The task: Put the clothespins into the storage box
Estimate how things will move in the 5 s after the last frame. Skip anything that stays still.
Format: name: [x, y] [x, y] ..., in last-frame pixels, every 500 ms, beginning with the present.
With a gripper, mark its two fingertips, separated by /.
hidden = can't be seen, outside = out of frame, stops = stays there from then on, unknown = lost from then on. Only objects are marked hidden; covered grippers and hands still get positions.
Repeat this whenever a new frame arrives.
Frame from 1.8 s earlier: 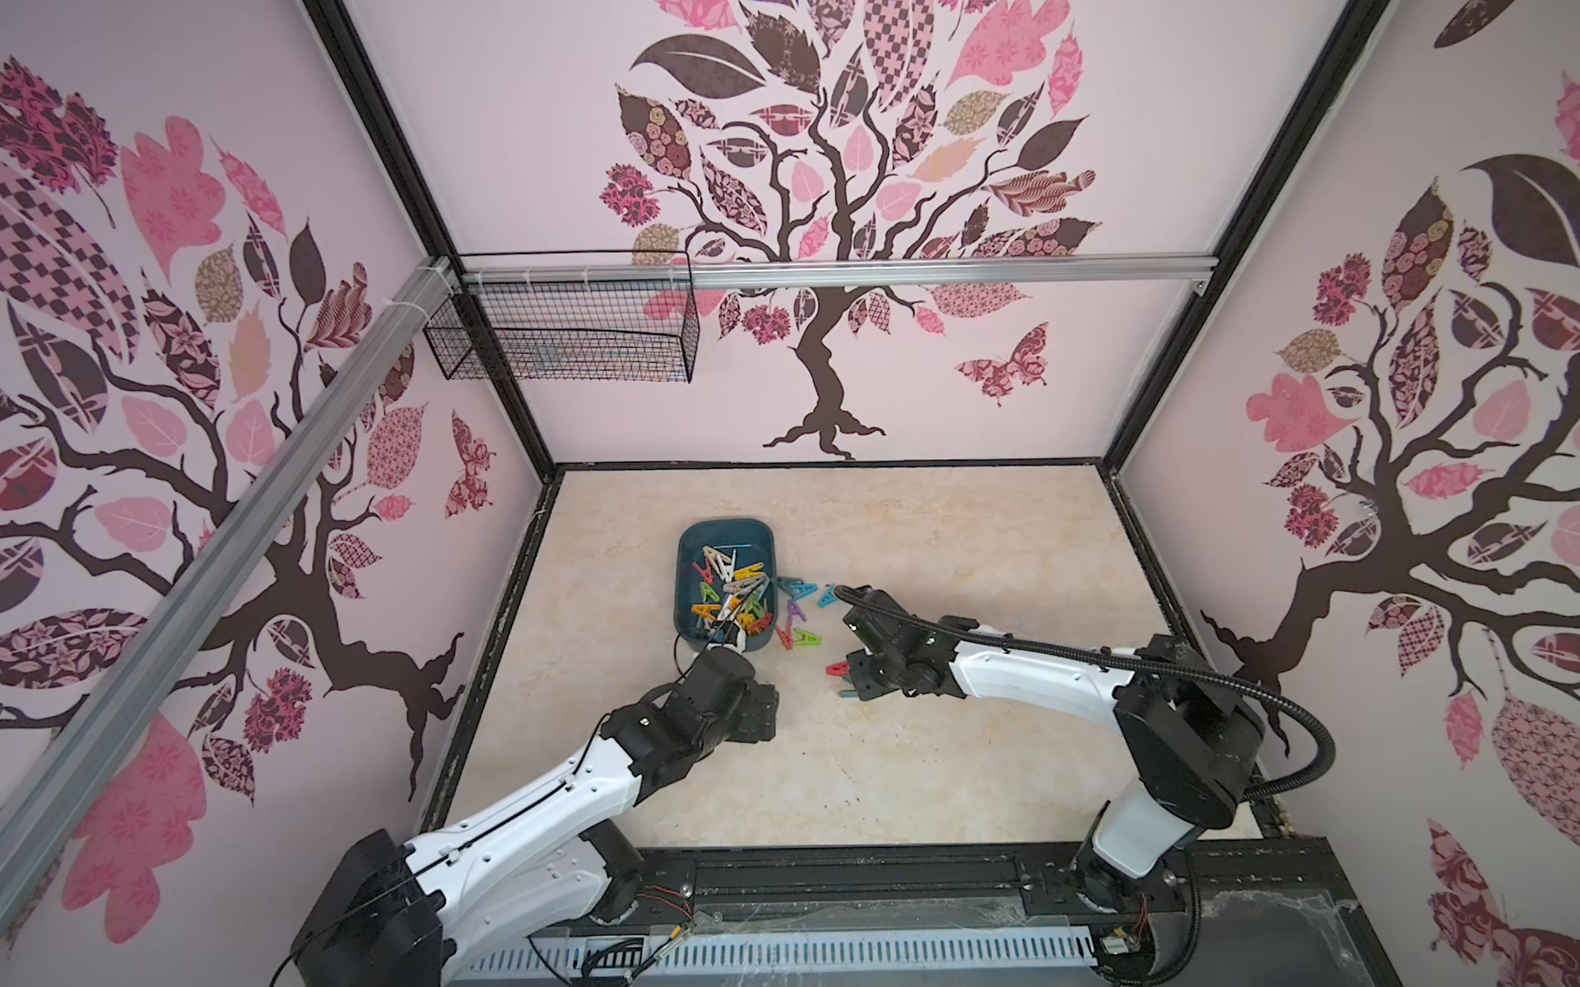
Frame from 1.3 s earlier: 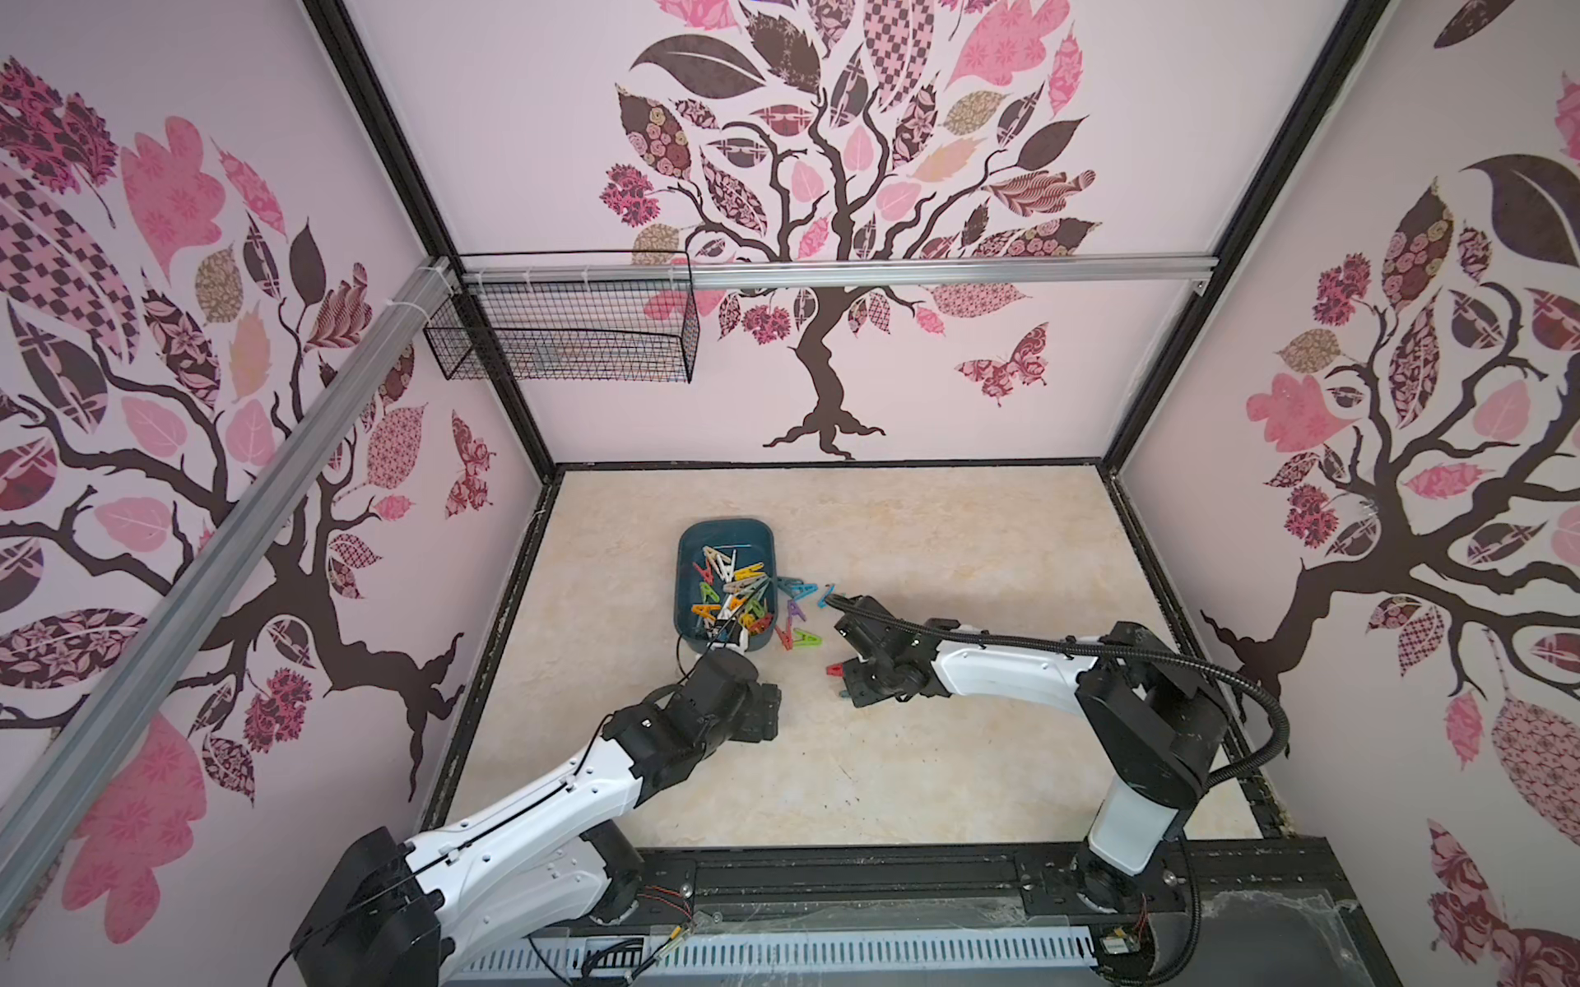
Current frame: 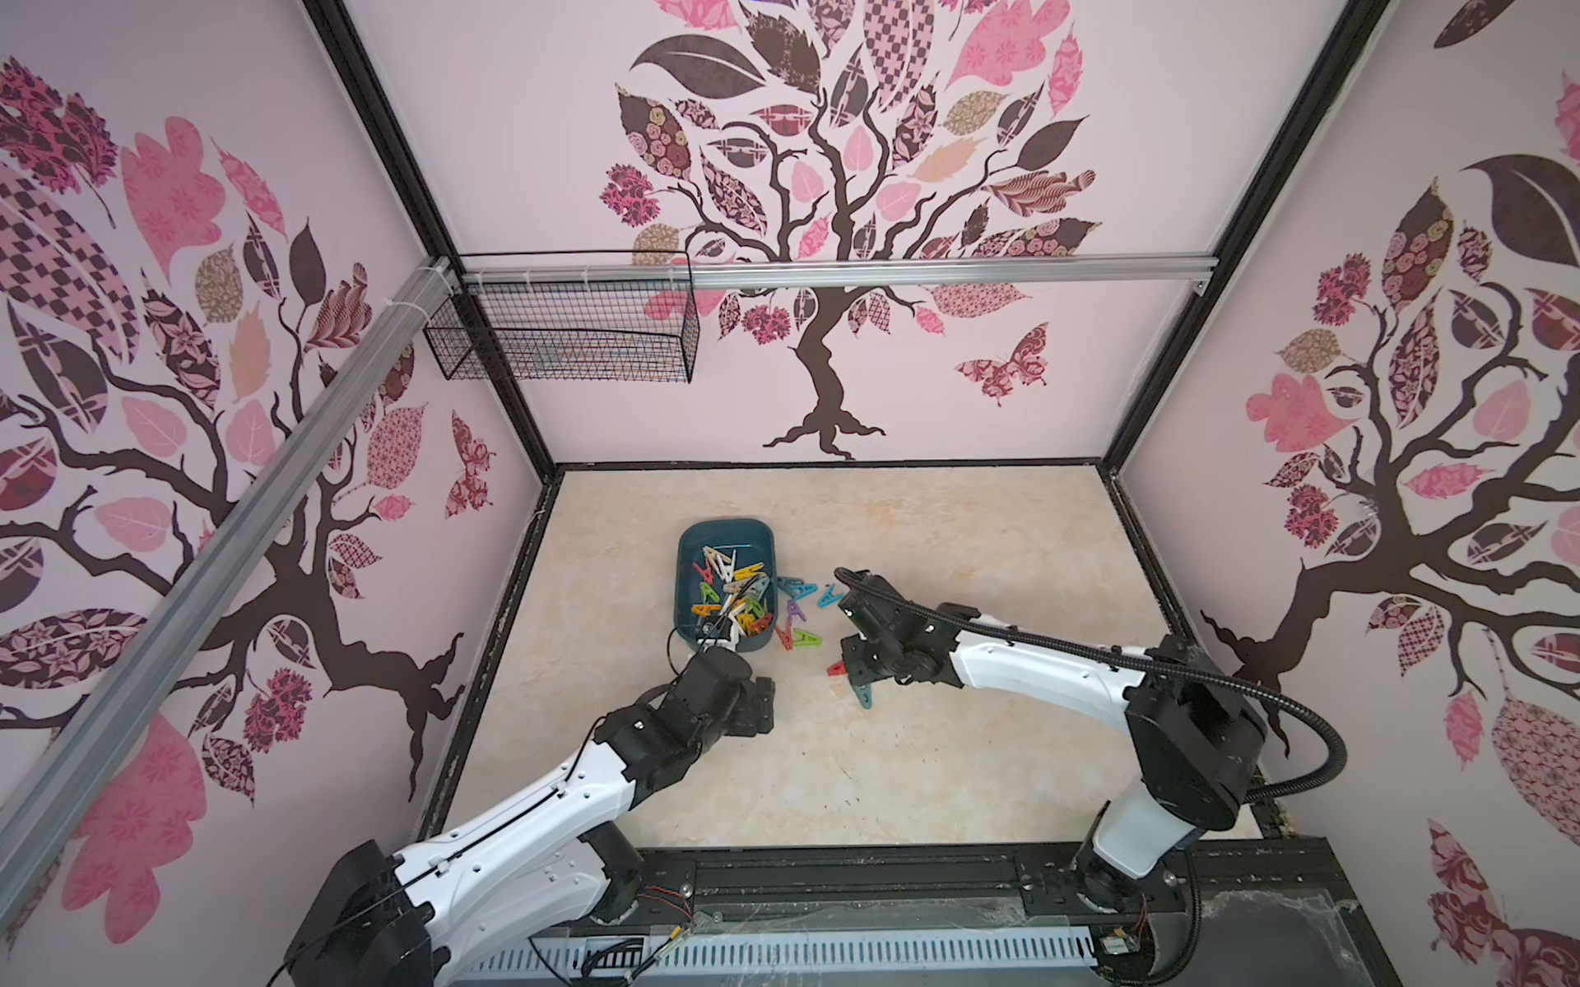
robot's left gripper: [721, 685]/[772, 687] [695, 682]/[746, 673] [695, 689]/[747, 686] [752, 694]/[802, 709] [749, 685]/[800, 700] [688, 654]/[742, 649] [660, 666]/[715, 656] [709, 668]/[763, 678] [744, 678]/[798, 697] [731, 666]/[788, 682] [714, 661]/[772, 672]
robot's right gripper: [853, 657]/[858, 656] [771, 574]/[776, 574] [807, 614]/[825, 611] [868, 666]/[886, 664] [863, 676]/[870, 675] [832, 623]/[836, 623] [741, 556]/[755, 555] [839, 628]/[861, 626] [832, 633]/[856, 634] [835, 651]/[855, 655] [832, 654]/[847, 656]

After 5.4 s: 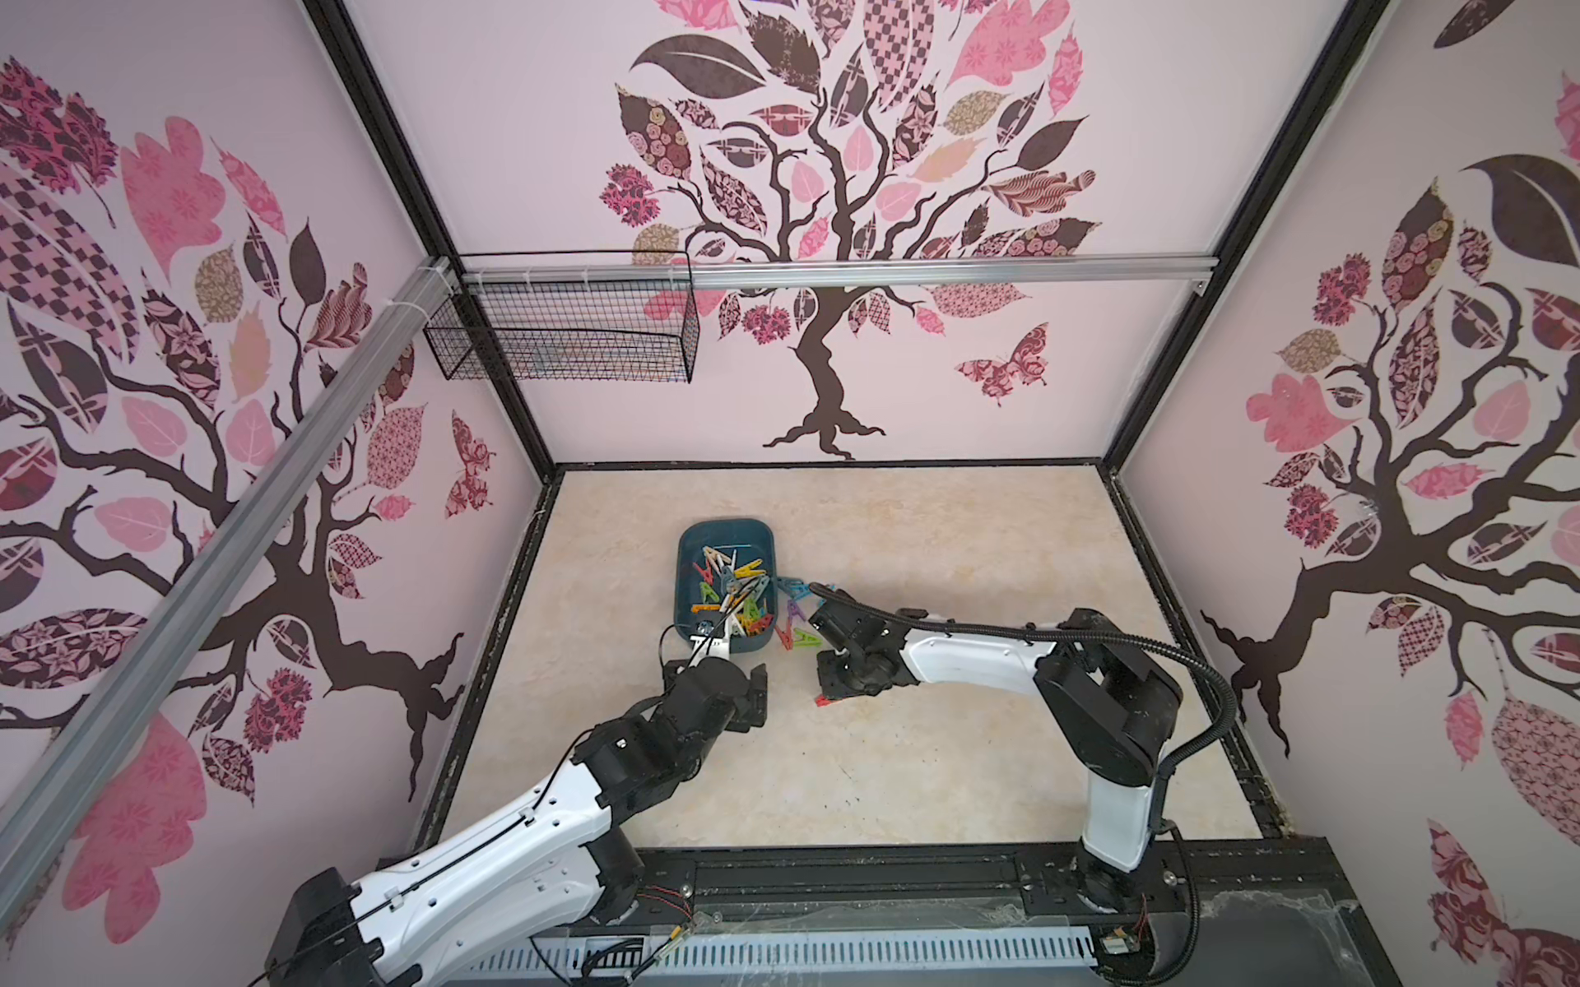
red clothespin: [832, 698] [847, 718] [847, 718] [847, 718] [828, 701] [761, 620] [721, 595] [719, 595] [718, 595] [718, 595] hidden
robot's left gripper: [706, 662]/[764, 669] [707, 664]/[764, 671] [707, 662]/[764, 669] [700, 660]/[759, 667] [678, 658]/[734, 657] [638, 655]/[689, 638] [658, 638]/[709, 626] [744, 644]/[791, 652] [763, 648]/[810, 657] [759, 640]/[807, 647] [728, 622]/[777, 625]
robot's right gripper: [825, 684]/[845, 682] [839, 704]/[862, 699] [852, 713]/[877, 705] [857, 737]/[876, 719] [841, 722]/[846, 716] [754, 624]/[757, 622] [762, 571]/[782, 563] [818, 572]/[842, 571] [815, 576]/[835, 576] [821, 587]/[834, 587] [829, 595]/[844, 594]

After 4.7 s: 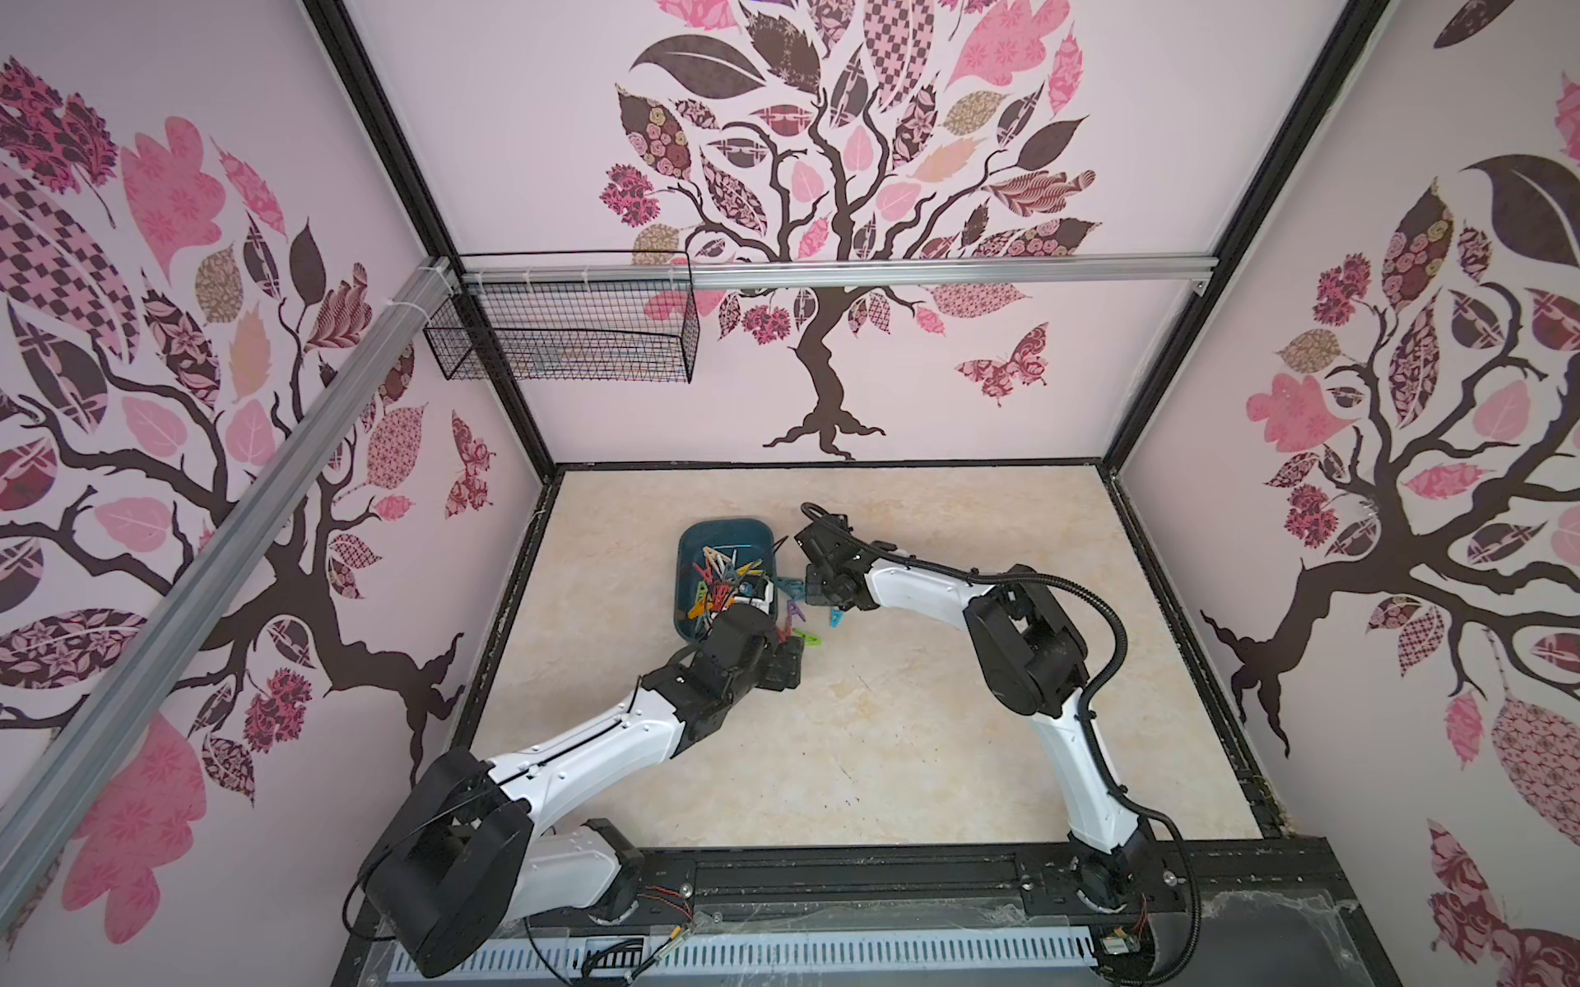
lime green clothespin: [807, 639] [807, 639] [807, 639] [807, 639] [807, 639] [807, 639] [807, 639] hidden hidden hidden [750, 595]
robot's left gripper: [753, 636]/[801, 643] [729, 628]/[778, 629] [730, 631]/[779, 632] [720, 628]/[769, 628] [659, 640]/[707, 623] [668, 652]/[715, 638] [697, 653]/[743, 645] [696, 657]/[742, 648] [696, 657]/[742, 648] [674, 662]/[719, 644] [672, 662]/[717, 644]
robot's right gripper: [825, 587]/[831, 587] [831, 601]/[847, 600] [827, 612]/[839, 610] [833, 615]/[837, 614] [746, 563]/[750, 562] [784, 612]/[800, 606] [799, 623]/[816, 613] [792, 630]/[807, 621] [805, 628]/[809, 626] [791, 596]/[794, 595] [732, 552]/[753, 549]

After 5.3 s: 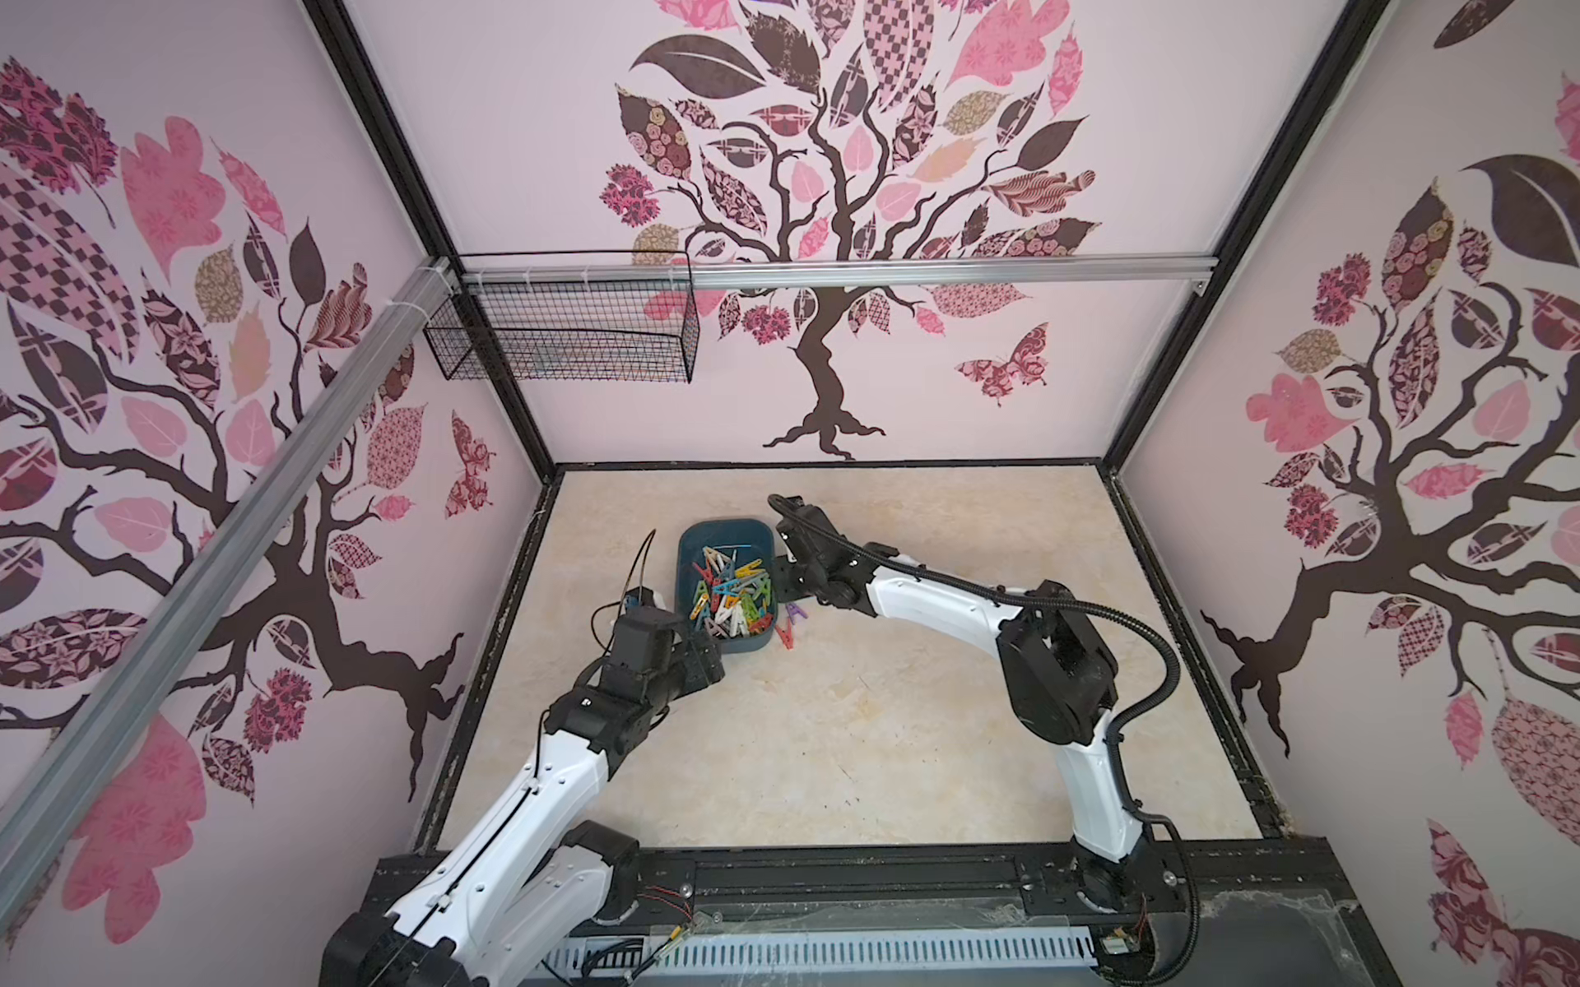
light blue clothespin: hidden hidden [805, 593] [821, 615] [847, 621] hidden hidden hidden hidden [748, 587] [748, 587]
teal clothespin: hidden hidden [792, 586] [806, 617] [823, 654] stops
robot's left gripper: [673, 661]/[718, 645] [708, 663]/[754, 654] [703, 660]/[750, 651] [703, 661]/[750, 652] [704, 660]/[751, 653] [746, 686]/[793, 689] [745, 682]/[793, 686] [683, 652]/[732, 640] [653, 665]/[702, 647] [702, 666]/[751, 664] [720, 671]/[769, 672]
robot's right gripper: [771, 574]/[793, 569] [797, 550]/[819, 546] [780, 561]/[797, 558] [792, 598]/[808, 595] [863, 675]/[883, 668] [848, 633]/[867, 627] [838, 629]/[848, 626] [821, 620]/[823, 619] [748, 576]/[764, 571] [832, 655]/[851, 648] [830, 664]/[849, 656]

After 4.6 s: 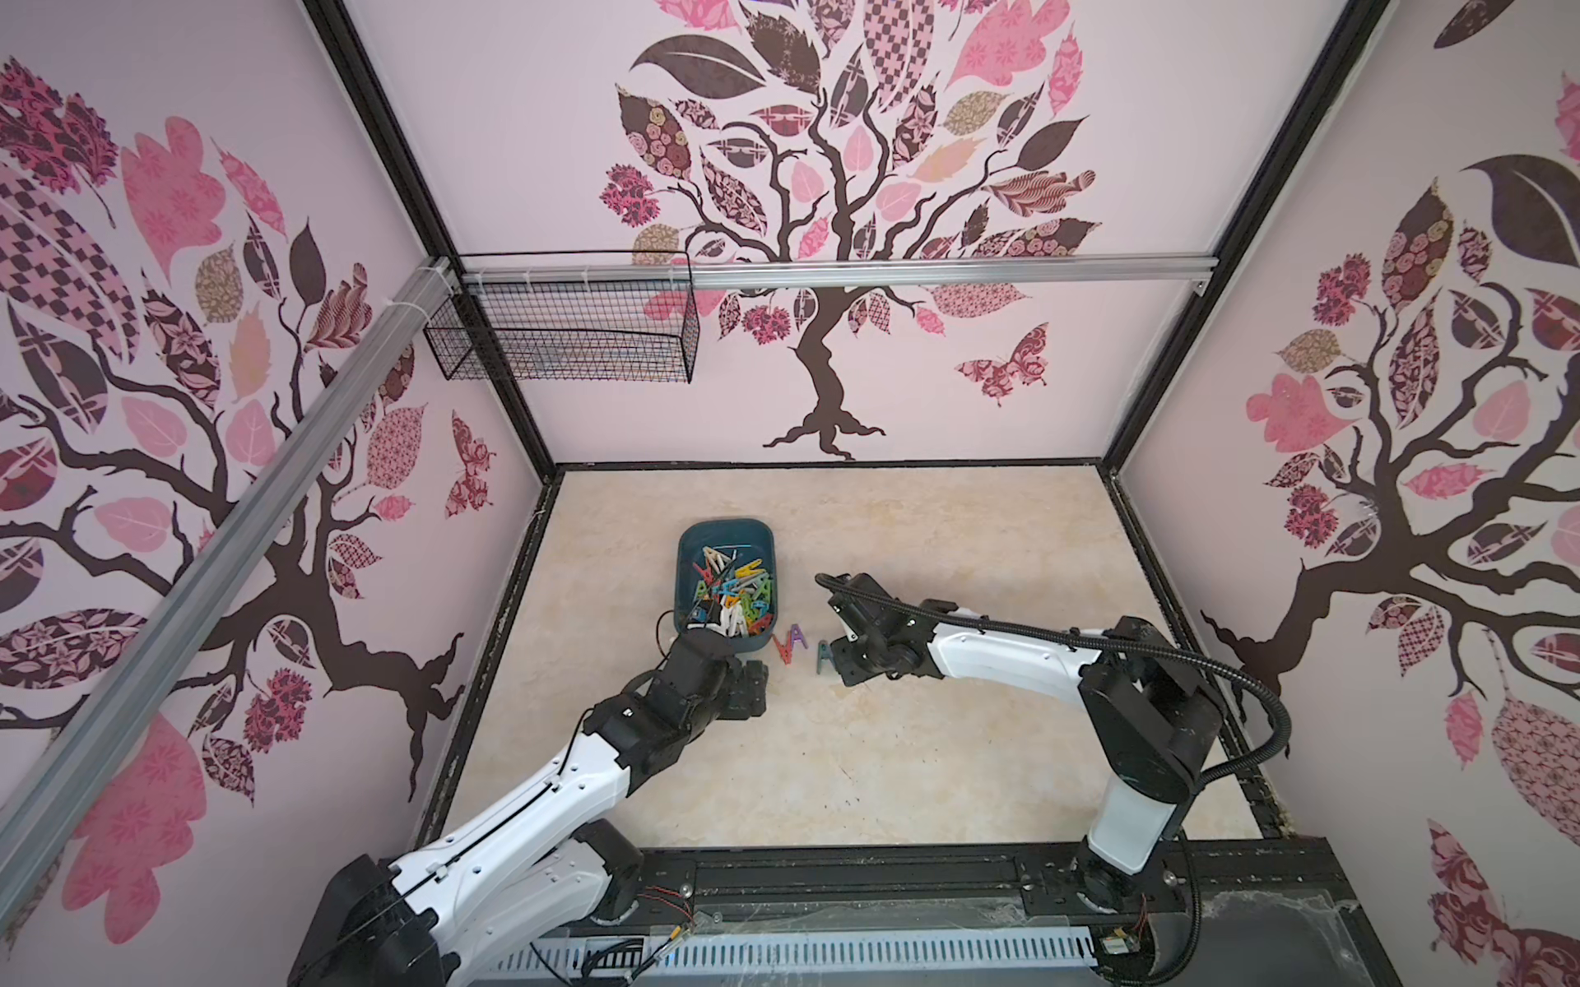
robot's left gripper: [716, 671]/[766, 671] [719, 671]/[769, 672] [717, 670]/[767, 670] [672, 656]/[723, 646] [670, 662]/[720, 648] [678, 659]/[728, 649] [702, 664]/[753, 660] [700, 663]/[751, 658] [700, 662]/[751, 657] [661, 659]/[712, 645] [649, 666]/[700, 650]
robot's right gripper: [837, 662]/[857, 654] [827, 662]/[844, 655] [832, 663]/[838, 660] [817, 636]/[820, 635] [737, 551]/[755, 547] [809, 637]/[827, 631] [796, 633]/[814, 627] [795, 638]/[808, 634] [800, 641]/[806, 639] [801, 622]/[805, 620] [724, 562]/[740, 557]

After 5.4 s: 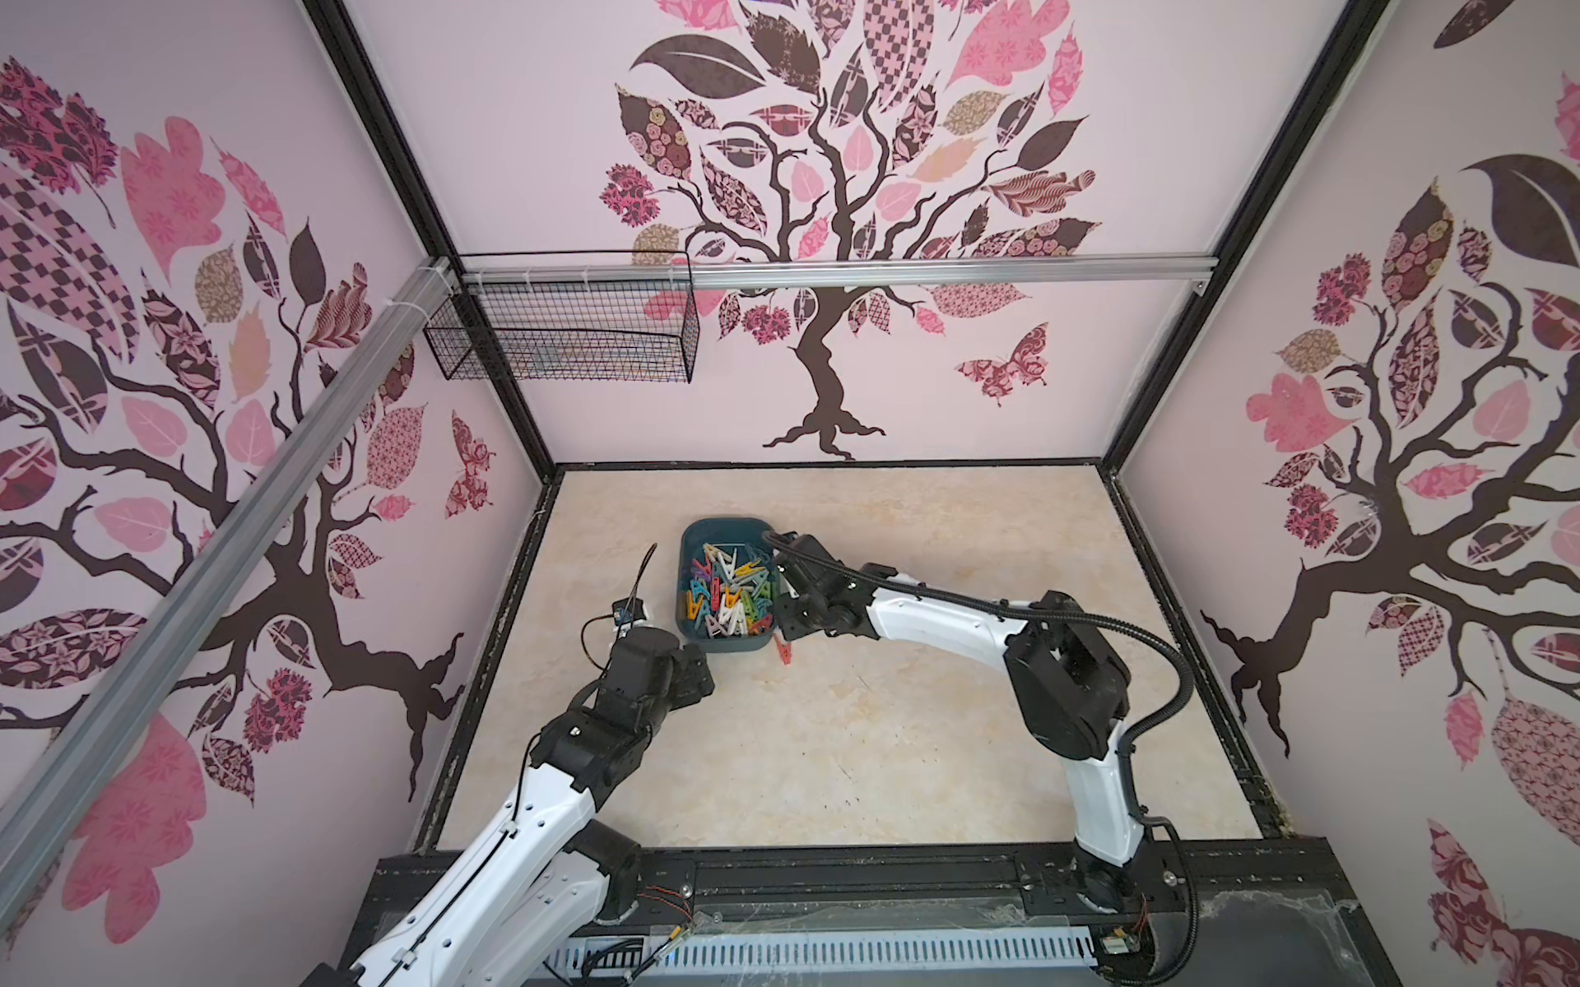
orange-red clothespin: [785, 649] [785, 649] [785, 649] [781, 647] [782, 639] [751, 609] [737, 599] stops
robot's left gripper: [651, 666]/[702, 651] [683, 668]/[733, 660] [681, 665]/[732, 656] [681, 663]/[732, 655] [681, 663]/[732, 655] [673, 661]/[725, 652] [658, 661]/[713, 651] [636, 606]/[696, 598] [561, 622]/[618, 596] [592, 616]/[649, 604] [594, 596]/[651, 586]
robot's right gripper: [779, 617]/[797, 611] [791, 626]/[811, 622] [788, 638]/[806, 636] [780, 633]/[796, 632] [801, 637]/[806, 636] [782, 599]/[786, 598] [728, 561]/[758, 552] [908, 591]/[968, 575] [1028, 600]/[1094, 615] [1011, 607]/[1072, 612] [1025, 583]/[1084, 596]

